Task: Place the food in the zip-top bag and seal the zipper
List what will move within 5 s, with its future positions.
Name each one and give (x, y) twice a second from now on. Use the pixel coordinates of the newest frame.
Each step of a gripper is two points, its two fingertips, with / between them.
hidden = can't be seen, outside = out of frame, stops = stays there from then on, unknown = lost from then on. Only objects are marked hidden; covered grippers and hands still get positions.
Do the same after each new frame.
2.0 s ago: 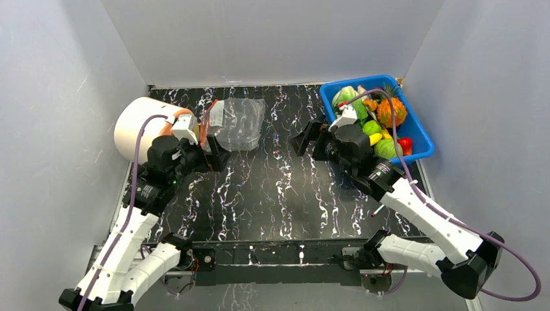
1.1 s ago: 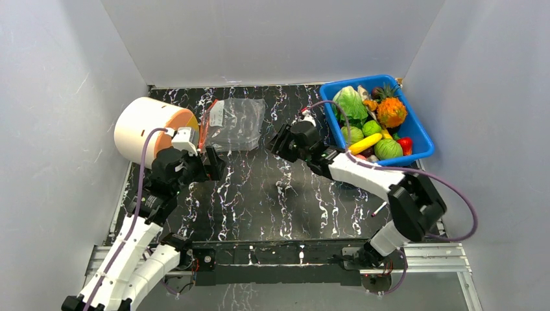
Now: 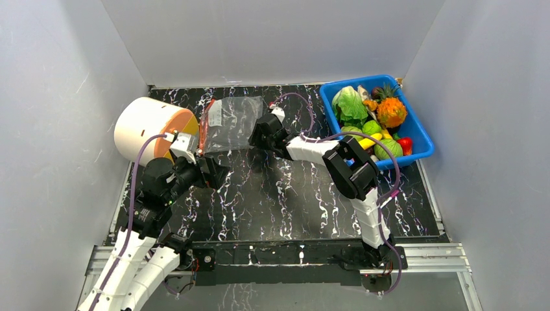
clear zip-top bag with orange zipper: (232, 124) (242, 129) (258, 136) (275, 144) (269, 149) (263, 154) (257, 159) (258, 166) (264, 176) (267, 182) (255, 173)
robot's left gripper: (206, 161)/(229, 167) (209, 163)/(231, 169) (220, 164)/(236, 176) (227, 163)/(237, 184) (226, 159)/(236, 183) (224, 165)/(234, 190) (227, 169)/(234, 189) (234, 185)/(234, 185) (233, 187)/(233, 187) (235, 183)/(235, 183) (234, 172)/(234, 172)
robot's right gripper: (250, 140)/(257, 141) (260, 142)/(260, 142) (274, 140)/(274, 140) (288, 142)/(288, 142) (278, 142)/(278, 142) (276, 143)/(276, 143) (272, 146)/(272, 146) (271, 145)/(271, 145) (279, 141)/(288, 146) (293, 138)/(311, 142) (296, 139)/(315, 140)

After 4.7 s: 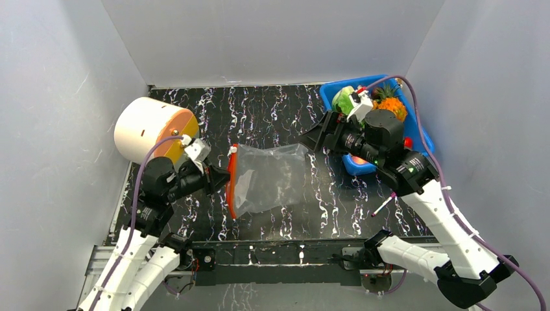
clear zip-top bag with orange zipper: (266, 179) (250, 170) (243, 163) (248, 160) (252, 156) (254, 153) (257, 153) (259, 155) (258, 155) (257, 155) (251, 149)
robot's left gripper: (235, 174)/(235, 174) (233, 164)/(233, 164) (238, 162)/(238, 162) (241, 161)/(241, 161) (237, 152)/(237, 152) (237, 148)/(249, 149) (240, 138)/(253, 139) (245, 136)/(258, 139) (252, 134)/(264, 139) (250, 135)/(250, 135) (243, 137)/(243, 137)
robot's right gripper: (297, 139)/(316, 140) (290, 139)/(304, 140) (258, 155)/(272, 153) (255, 156)/(267, 153) (280, 159)/(280, 159) (262, 157)/(262, 157) (257, 156)/(257, 156) (257, 156)/(257, 156) (257, 156)/(257, 156) (263, 159)/(263, 159) (266, 162)/(271, 164)

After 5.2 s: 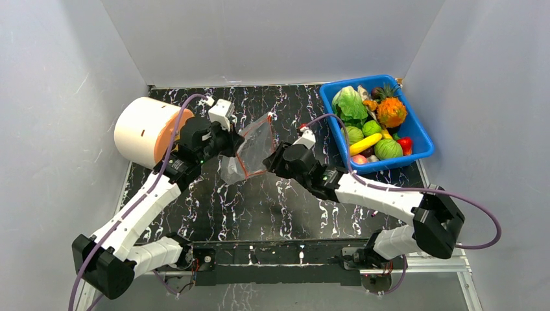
green lettuce head: (350, 104) (350, 104) (350, 104) (350, 104) (350, 104) (350, 105) (353, 105) (357, 104) (362, 102) (363, 95) (340, 121)
robot's right gripper: (264, 162)/(271, 164) (268, 150)/(275, 153) (275, 152)/(286, 155) (279, 125)/(298, 123) (329, 101)/(347, 103) (345, 79)/(361, 80) (338, 98)/(356, 100) (352, 100)/(353, 100) (365, 88)/(367, 88) (367, 78)/(370, 79) (329, 119)/(331, 119)

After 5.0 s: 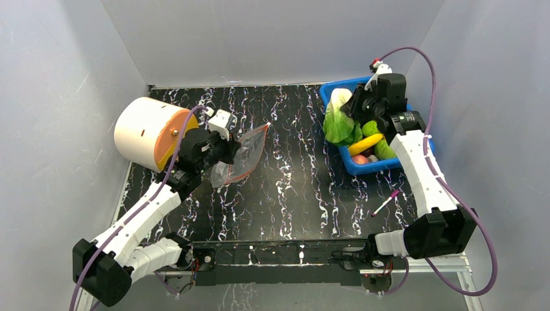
clear zip-top bag with orange zipper: (240, 157) (246, 132) (248, 148) (252, 147) (256, 144) (252, 146) (250, 148) (250, 152) (251, 155) (252, 157) (255, 158)
green lettuce head: (342, 119) (305, 157) (291, 172) (283, 177) (276, 181) (271, 173) (268, 171) (266, 171) stops
robot's left gripper: (240, 143)/(240, 143) (240, 119)/(240, 119) (248, 140)/(248, 140) (255, 145)/(255, 145) (260, 148)/(260, 148) stops
robot's right gripper: (343, 107)/(345, 108) (300, 146)/(301, 146) (285, 162)/(286, 161) (273, 167)/(274, 167) (272, 168)/(273, 169) (267, 161)/(268, 161) (265, 151)/(268, 152) (272, 157)/(288, 157) (279, 170)/(296, 175) (261, 173)/(278, 182) (267, 172)/(268, 172)

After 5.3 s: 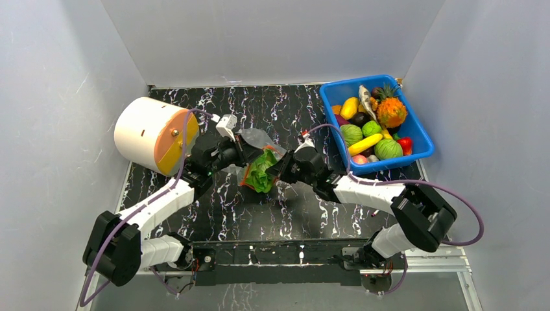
clear zip-top bag with orange zipper: (257, 158) (257, 161) (258, 164) (257, 163) (260, 161) (273, 156) (273, 155) (263, 160) (264, 162) stops
green lettuce head: (261, 169) (260, 168) (259, 167) (258, 167) (261, 167) (277, 168) (275, 167) (258, 163) stops
robot's left gripper: (263, 151)/(263, 151) (265, 148)/(265, 148) (268, 144)/(268, 144) (263, 148)/(263, 148) (261, 146)/(261, 146) (260, 145)/(260, 145) (261, 127)/(261, 127) (257, 138)/(257, 138) (261, 151)/(261, 151) (261, 159)/(261, 159) (260, 159)/(260, 159)
robot's right gripper: (266, 171)/(266, 171) (267, 159)/(268, 160) (267, 155)/(268, 155) (265, 152)/(278, 155) (280, 162)/(292, 167) (285, 168)/(285, 168) (291, 135)/(291, 135) (289, 156)/(289, 156) (285, 160)/(294, 161) (302, 125)/(320, 126) (356, 123)/(368, 131)

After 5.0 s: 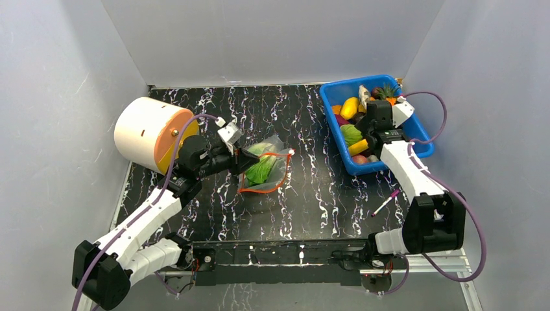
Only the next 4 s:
yellow banana: (365, 143) (365, 143) (365, 143) (363, 140) (360, 130) (348, 125) (318, 139) (288, 153) (272, 162)
robot's left gripper: (260, 159)/(260, 159) (258, 159)/(258, 159) (257, 159)/(257, 159) (256, 158)/(256, 158) (253, 156)/(253, 156) (257, 156)/(257, 156) (256, 145)/(256, 145) (257, 147)/(257, 147) (259, 152)/(259, 152)
robot's right gripper: (363, 126)/(374, 135) (364, 132)/(372, 143) (364, 137)/(368, 143) (365, 134)/(369, 140) (362, 122)/(368, 126) (341, 110)/(347, 111) (291, 143)/(295, 136) (274, 162)/(275, 153) (268, 172)/(268, 163)

